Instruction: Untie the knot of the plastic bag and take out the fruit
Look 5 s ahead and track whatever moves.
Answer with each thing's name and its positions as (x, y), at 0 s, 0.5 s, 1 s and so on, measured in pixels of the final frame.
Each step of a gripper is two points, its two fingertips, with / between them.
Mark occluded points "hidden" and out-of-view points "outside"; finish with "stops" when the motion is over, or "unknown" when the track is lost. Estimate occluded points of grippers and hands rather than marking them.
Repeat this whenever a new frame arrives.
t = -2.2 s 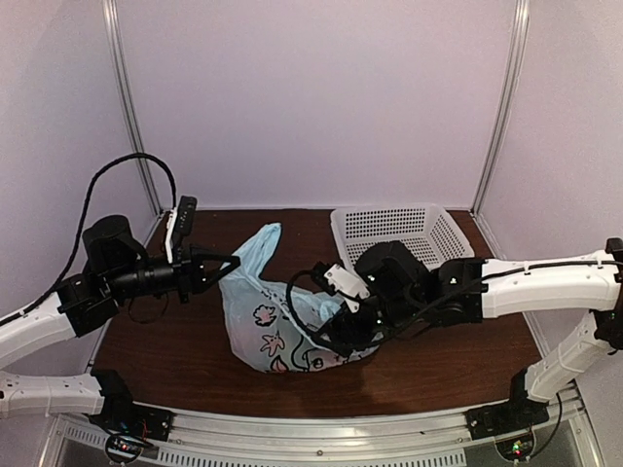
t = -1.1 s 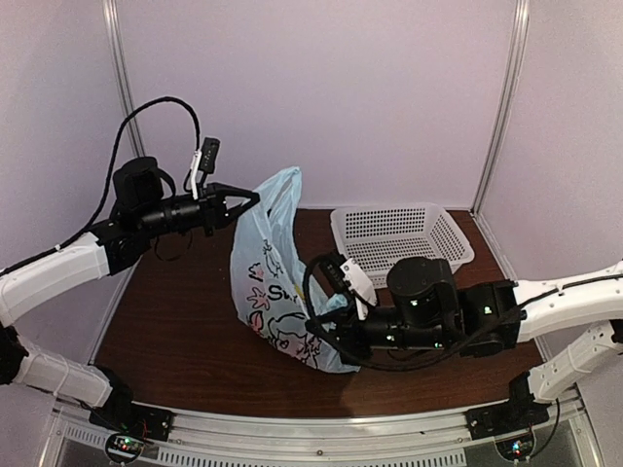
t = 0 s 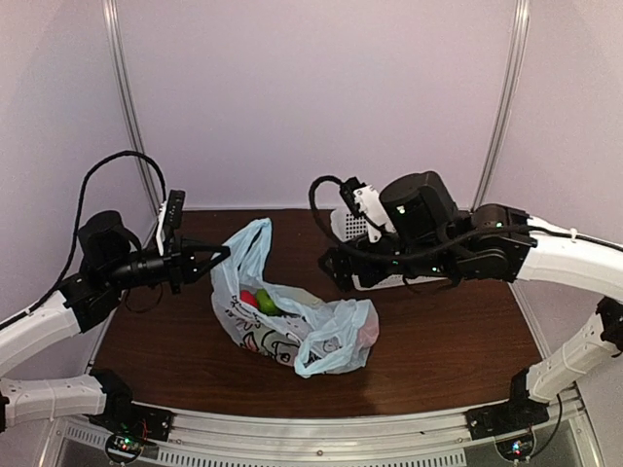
light blue plastic bag: (290, 315) (290, 317) (290, 317) (290, 310) (296, 309) (297, 308) (297, 307) (298, 306) (305, 297) (319, 284) (322, 284)
green apple: (266, 302) (265, 306) (263, 306) (271, 293) (288, 298) hidden hidden hidden hidden hidden hidden
yellow mango: hidden hidden hidden (291, 297) (283, 314) hidden hidden hidden hidden hidden hidden
round red fruit: (247, 301) (245, 304) (248, 305) hidden hidden hidden hidden hidden (261, 295) (276, 284) (282, 280)
robot's left gripper: (229, 251)/(229, 251) (224, 262)/(224, 262) (222, 261)/(222, 261) (221, 253)/(221, 253) (211, 227)/(221, 235) (202, 261)/(217, 253) (243, 313)/(266, 304) (258, 310)/(269, 304) (253, 302)/(253, 302) (242, 323)/(242, 323) (224, 239)/(255, 249)
robot's right gripper: (318, 264)/(360, 244) (286, 309)/(315, 284) (294, 310)/(311, 296) (314, 263)/(315, 263) (324, 257)/(325, 257) (321, 254)/(321, 254) (320, 254)/(320, 254) (324, 250)/(325, 250) (343, 233)/(344, 233) (374, 211)/(374, 211) (356, 230)/(357, 230)

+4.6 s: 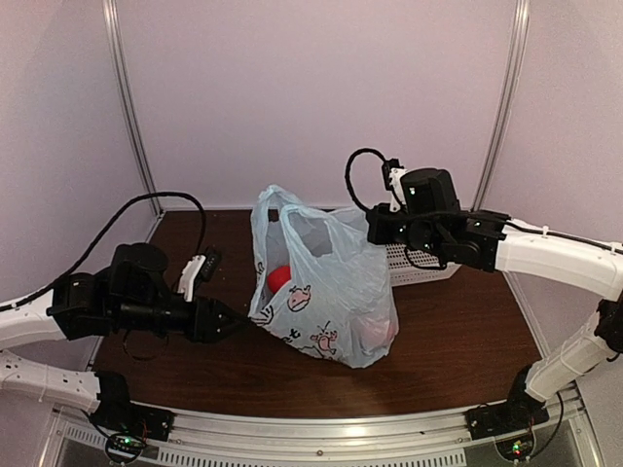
light blue plastic bag: (324, 280) (322, 285) (321, 287) (321, 287) (319, 288) (318, 290) (312, 299) (311, 306) (317, 308) (321, 310) (320, 312)
green apple: hidden hidden (307, 277) (307, 277) (308, 277) (308, 278) (311, 279) (312, 281) (311, 284) (308, 288) (306, 292)
round red fruit: (281, 280) (282, 280) (282, 281) (282, 281) (281, 280) (281, 281) (282, 283) (284, 288) (287, 291) hidden hidden
robot's left gripper: (234, 318)/(247, 322) (217, 198)/(250, 204) (248, 189)/(280, 200) (263, 202)/(265, 203) (259, 207)/(259, 207) (261, 211)/(261, 211) (254, 220)/(254, 220) (238, 239)/(238, 239) (245, 246)/(245, 246) (241, 244)/(241, 244) (240, 244)/(240, 244)
robot's right gripper: (369, 216)/(369, 216) (355, 234)/(356, 234) (357, 232)/(357, 232) (357, 234)/(359, 233) (343, 180)/(371, 177) (277, 231)/(297, 221) (325, 336)/(345, 323) (371, 361)/(395, 347) (343, 295)/(369, 282) (296, 303)/(318, 292) (332, 351)/(362, 331)

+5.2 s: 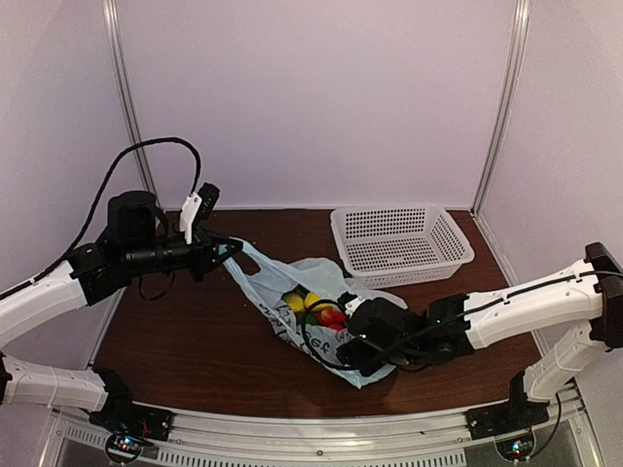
bunch of red lychees: (333, 319) hidden hidden (325, 315) (323, 313) hidden hidden (310, 315) (316, 317) (322, 319) (324, 318)
green apple: (305, 294) hidden hidden (311, 285) (314, 283) hidden hidden (316, 286) (320, 290) stops
robot's left gripper: (241, 244)/(241, 244) (245, 249)/(245, 249) (245, 250)/(245, 250) (246, 251)/(246, 251) (247, 250)/(247, 250) (257, 250)/(257, 250) (249, 245)/(263, 261) (259, 265)/(279, 289) (278, 295)/(305, 319) (244, 267)/(275, 299) (251, 282)/(258, 292)
robot's right gripper: (338, 357)/(369, 338) (305, 309)/(333, 295) (322, 308)/(348, 296) (332, 308)/(347, 301) (332, 299)/(345, 293) (301, 284)/(314, 276) (297, 275)/(311, 268) (298, 299)/(330, 284) (333, 317)/(368, 302) (352, 314)/(390, 302) (360, 318)/(376, 312)

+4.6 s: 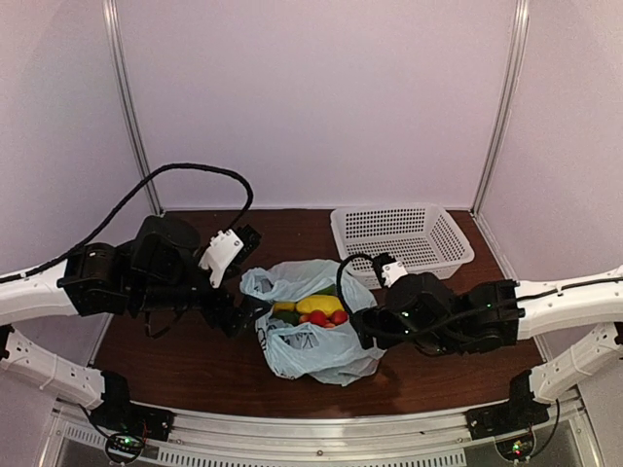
light blue plastic bag: (314, 321) (318, 320) (289, 299) (266, 280) (268, 285) (269, 288) (269, 287) (270, 288) (271, 288) (285, 294) (291, 294)
bunch of red lychees: (323, 319) (325, 317) hidden hidden hidden hidden (271, 310) (271, 310) hidden (300, 294) (304, 295)
green apple: (325, 294) (321, 292) hidden (243, 272) (249, 272) (249, 272) (248, 274) (249, 274) (250, 273) (253, 277) (254, 279)
yellow mango: (319, 306) (320, 306) (278, 304) (259, 292) (263, 292) (261, 293) (261, 295) (260, 296) (263, 293) (273, 290) (274, 290)
round red fruit: hidden hidden (250, 281) (232, 286) (226, 286) (226, 286) (227, 288) (231, 287) hidden hidden hidden
robot's left gripper: (240, 272)/(269, 307) (256, 279)/(256, 279) (218, 219)/(218, 219) (192, 211)/(192, 211) (197, 237)/(197, 237) (198, 236)/(198, 236) (200, 238)/(200, 238) (201, 238)/(201, 238) (201, 238)/(201, 238) (202, 239)/(202, 239) (206, 242)/(206, 242)
robot's right gripper: (350, 320)/(389, 307) (365, 313)/(369, 312) (308, 270)/(309, 270) (296, 218)/(297, 218) (293, 239)/(325, 223) (265, 273)/(291, 252) (267, 320)/(289, 293) (278, 326)/(287, 316) (301, 282)/(301, 282) (367, 304)/(368, 304) (393, 296)/(408, 296)

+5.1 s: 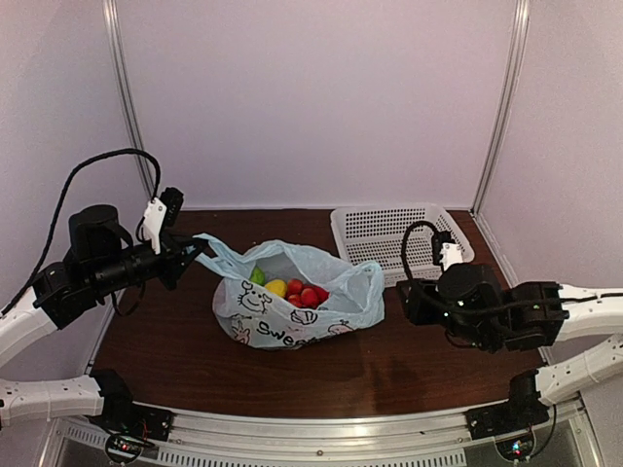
light blue plastic bag: (292, 294) (292, 294) (292, 293) (293, 291) (298, 297) (300, 294) (292, 298) (288, 318) (286, 316) (286, 312) (288, 308)
bunch of red lychees: (305, 296) (305, 296) (304, 295) (303, 291) (310, 291) (311, 292) hidden (296, 322) (299, 328) hidden (289, 318)
green apple: (254, 279) (254, 279) (255, 279) (256, 279) (263, 287) (261, 285) hidden (261, 296) (263, 290) stops
yellow mango: (274, 290) (274, 290) (275, 289) (278, 287) (283, 289) (283, 289) (282, 289) (277, 302) (278, 301) (276, 304) (279, 299)
robot's left gripper: (207, 242)/(207, 242) (208, 244)/(208, 244) (211, 246)/(211, 246) (207, 243)/(207, 243) (208, 244)/(208, 244) (210, 245)/(210, 245) (211, 247)/(211, 247) (201, 254)/(201, 254) stops
robot's right gripper: (397, 286)/(415, 287) (349, 253)/(390, 238) (338, 293)/(359, 272) (381, 247)/(381, 247) (401, 275)/(411, 273) (342, 214)/(372, 206) (282, 287)/(307, 274) (288, 376)/(311, 357) (274, 322)/(307, 302) (280, 323)/(308, 302) (301, 324)/(333, 301)

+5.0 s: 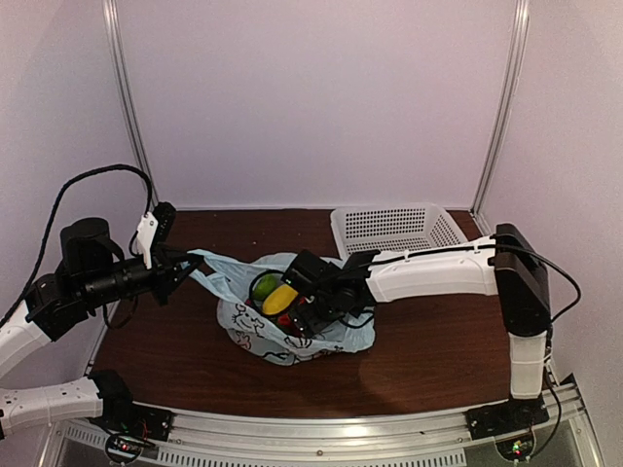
light blue plastic bag: (288, 307) (286, 309) (284, 300) (287, 304) (293, 313) (300, 322) (306, 330) (298, 332) (290, 333) (296, 331) (301, 329)
bunch of red lychees: (289, 318) (287, 322) (279, 300) (276, 291) (266, 266) (256, 241) (245, 215) (327, 204) (411, 197) (416, 223) (419, 249)
green apple: (264, 287) (262, 286) (262, 282) (268, 287) (273, 297) (278, 307) (283, 318) stops
yellow mango: (279, 299) (276, 295) (273, 296) hidden hidden hidden (307, 334) stops
round red fruit: (248, 306) (245, 304) hidden hidden hidden hidden hidden hidden (251, 322) hidden hidden
robot's left gripper: (202, 258)/(202, 258) (202, 258)/(202, 258) (204, 260)/(204, 260) (204, 259)/(204, 259) (199, 266)/(199, 266) (208, 266)/(208, 266) (204, 264)/(204, 264) (185, 254)/(185, 254) (183, 249)/(183, 249) (198, 248)/(198, 248) (216, 242)/(216, 242)
robot's right gripper: (300, 325)/(332, 303) (295, 314)/(305, 307) (278, 293)/(290, 285) (270, 288)/(281, 280) (258, 291)/(268, 279) (246, 245)/(261, 236) (246, 198)/(263, 191) (336, 156)/(354, 152) (412, 178)/(425, 177) (415, 219)/(426, 218) (421, 231)/(432, 230)

